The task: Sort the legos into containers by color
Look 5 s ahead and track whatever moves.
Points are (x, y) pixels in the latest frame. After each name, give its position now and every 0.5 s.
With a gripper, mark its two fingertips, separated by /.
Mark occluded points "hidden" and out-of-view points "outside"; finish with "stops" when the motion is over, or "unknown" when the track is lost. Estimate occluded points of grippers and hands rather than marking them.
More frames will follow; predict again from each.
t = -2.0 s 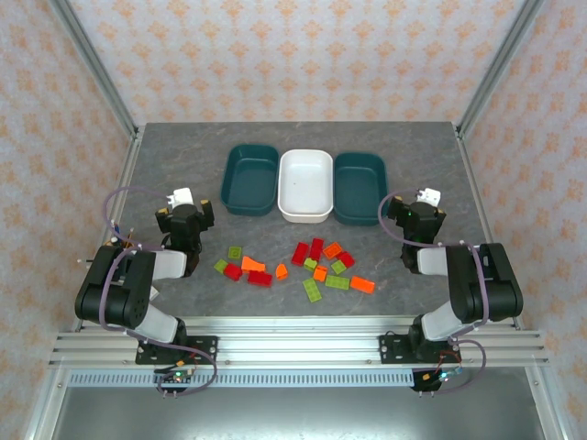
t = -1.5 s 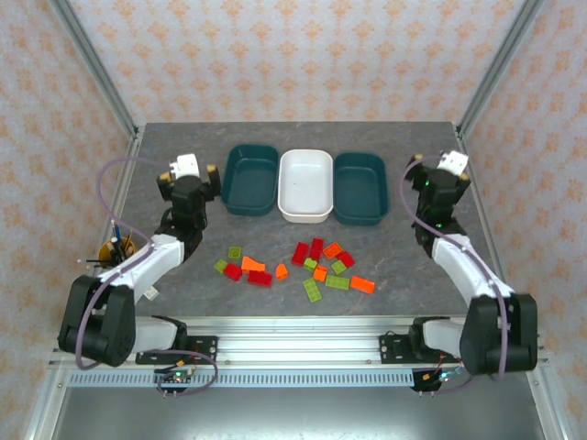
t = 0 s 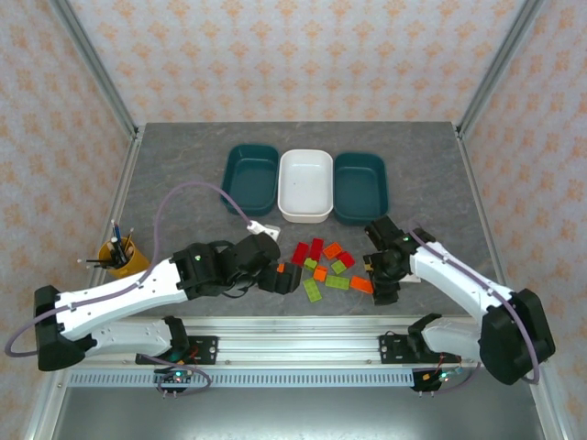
long orange brick: (362, 284) (362, 284) (362, 284) (362, 274) (360, 230) (359, 195) stops
small red brick: hidden hidden hidden hidden hidden (233, 271) (233, 271) (233, 271) (233, 271) (237, 267) (245, 258)
orange curved brick: hidden hidden hidden hidden hidden (253, 265) (253, 265) (253, 265) (253, 265) (258, 262) (268, 256)
robot's left gripper: (261, 263)/(295, 273) (265, 258)/(300, 268) (264, 256)/(298, 266) (264, 256)/(298, 266) (250, 219)/(283, 210) (232, 212)/(262, 194) (210, 259)/(237, 238) (220, 286)/(237, 263) (223, 282)/(236, 264) (230, 273)/(234, 268) (228, 227)/(231, 223)
robot's right gripper: (369, 272)/(376, 298) (358, 269)/(362, 293) (359, 275)/(360, 294) (363, 275)/(364, 284) (362, 200)/(367, 208) (355, 195)/(365, 202) (338, 173)/(357, 181) (291, 246)/(311, 240) (289, 245)/(309, 238) (289, 245)/(309, 238) (296, 217)/(318, 214)

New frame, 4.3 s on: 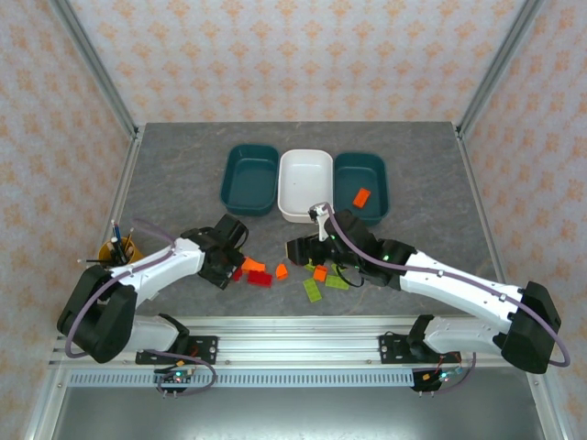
small red brick: (233, 271) (243, 260) (245, 258) (245, 258) (245, 258) (245, 258) (246, 258) hidden (249, 177) (248, 180) (248, 182)
orange curved brick: (253, 265) (265, 257) stops
robot's left gripper: (226, 280)/(236, 266) (227, 258)/(230, 255) (236, 187)/(239, 184) (240, 185)/(250, 179) (225, 260)/(243, 239) (241, 264)/(253, 244) (245, 266)/(251, 257) (248, 222)/(254, 213) (245, 173)/(253, 167) (242, 190)/(260, 181) (235, 164)/(265, 149)
robot's right gripper: (289, 245)/(309, 238) (291, 237)/(312, 231) (304, 198)/(326, 200) (306, 196)/(329, 199) (306, 214)/(328, 216) (305, 218)/(327, 219) (306, 219)/(328, 220) (310, 212)/(332, 213) (305, 193)/(328, 196) (321, 201)/(345, 205) (343, 251)/(370, 253)

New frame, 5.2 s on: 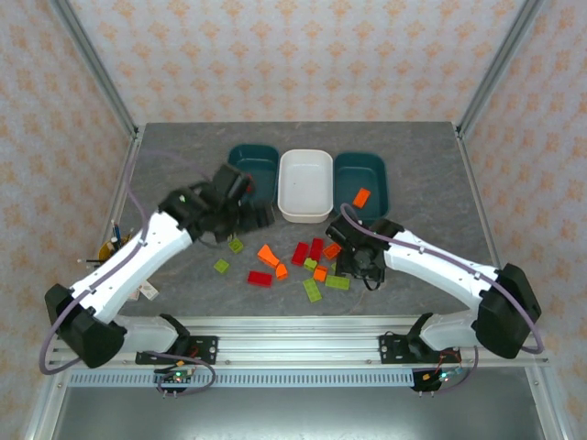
small green brick: (338, 267) (338, 267) (338, 267) (338, 267) (338, 267) (338, 267) hidden hidden (303, 191) stops
robot's left gripper: (237, 228)/(267, 218) (240, 261)/(269, 254) (241, 255)/(270, 248) (242, 254)/(271, 247) (244, 251)/(273, 244) (244, 250)/(273, 243) (245, 241)/(275, 233) (230, 209)/(257, 192) (223, 221)/(250, 203) (212, 232)/(240, 214) (227, 285)/(247, 265)
robot's right gripper: (346, 270)/(370, 273) (330, 261)/(347, 270) (331, 259)/(346, 268) (334, 258)/(349, 267) (330, 262)/(347, 272) (331, 265)/(344, 273) (335, 254)/(344, 259) (302, 188)/(311, 190) (295, 190)/(311, 193) (300, 171)/(319, 173) (299, 266)/(317, 257)

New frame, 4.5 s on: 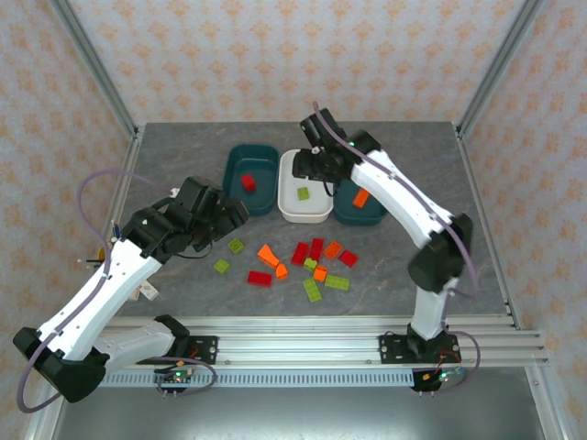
long red brick: (260, 279) (260, 279) (259, 275) (259, 267) (258, 258) (249, 227) (241, 196) (238, 198) (238, 198) hidden (238, 198)
robot's left gripper: (213, 232)/(240, 214) (226, 284)/(247, 265) (245, 293)/(256, 267) (256, 287)/(261, 274) (253, 262)/(257, 254) (231, 187)/(238, 182) (234, 197)/(243, 193) (231, 193)/(249, 186) (243, 188)/(270, 180) (231, 233)/(257, 227) (228, 234)/(254, 227)
robot's right gripper: (300, 171)/(319, 173) (299, 265)/(317, 256) (299, 266)/(316, 256) (299, 266)/(317, 256) (303, 260)/(321, 251) (316, 232)/(337, 230) (328, 229)/(352, 231) (337, 234)/(359, 245) (344, 265)/(357, 284) (336, 271)/(343, 294) (335, 276)/(339, 290)

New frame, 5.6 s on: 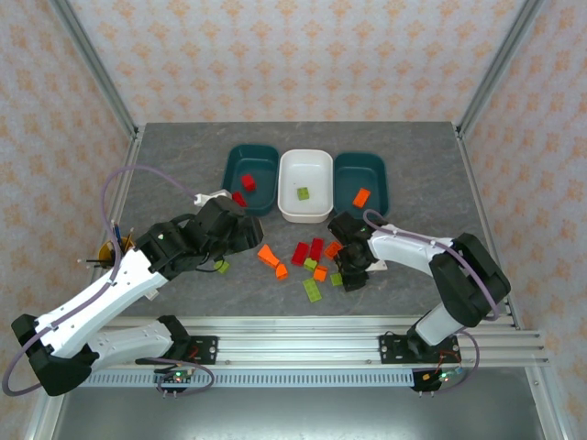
orange curved brick: (268, 256) (268, 256) (268, 256) (268, 256) (268, 256) (268, 256) (268, 256) (267, 256) (315, 213) (348, 187) (351, 191)
long green brick: (342, 279) (334, 254) (325, 229) (316, 204) (317, 206) hidden (317, 207) stops
robot's left gripper: (229, 236)/(255, 228) (231, 235)/(258, 229) (233, 228)/(259, 220) (231, 227)/(257, 219) (226, 228)/(252, 219) (216, 233)/(242, 222) (181, 265)/(204, 249) (184, 266)/(207, 250) (206, 254)/(230, 240) (237, 236)/(262, 225) (244, 239)/(268, 230)
robot's right gripper: (341, 271)/(347, 285) (344, 266)/(348, 274) (318, 202)/(324, 207) (313, 201)/(319, 204) (305, 185)/(320, 192) (294, 178)/(315, 180) (262, 266)/(280, 254) (264, 264)/(272, 258) (288, 213)/(294, 211) (350, 191)/(355, 192) (344, 188)/(356, 193)

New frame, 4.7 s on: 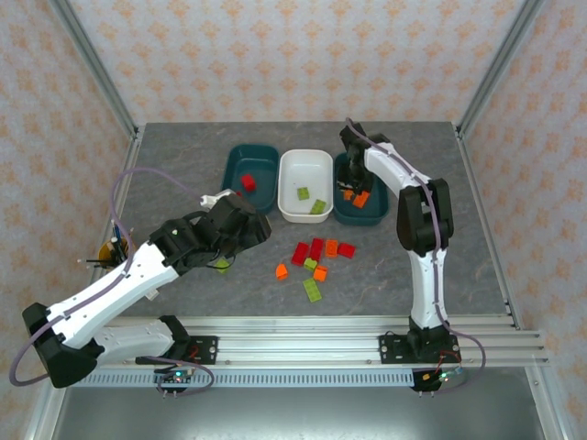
long red brick: (300, 254) (300, 254) (300, 254) (299, 251) (299, 248) (277, 215) (257, 185) (256, 193) stops
robot's left gripper: (238, 236)/(263, 226) (252, 242)/(276, 236) (286, 246)/(301, 247) (290, 252)/(306, 254) (289, 252)/(301, 253) (281, 237)/(289, 238) (253, 187)/(260, 187) (250, 201)/(260, 202) (235, 182)/(255, 181) (163, 240)/(193, 221) (158, 266)/(186, 242)
robot's right gripper: (346, 190)/(351, 192) (343, 184)/(357, 189) (346, 208)/(362, 212) (357, 230)/(373, 235) (357, 231)/(372, 236) (355, 230)/(369, 235) (317, 225)/(332, 227) (311, 226)/(326, 227) (282, 238)/(300, 235) (235, 254)/(254, 245) (235, 255)/(249, 247)

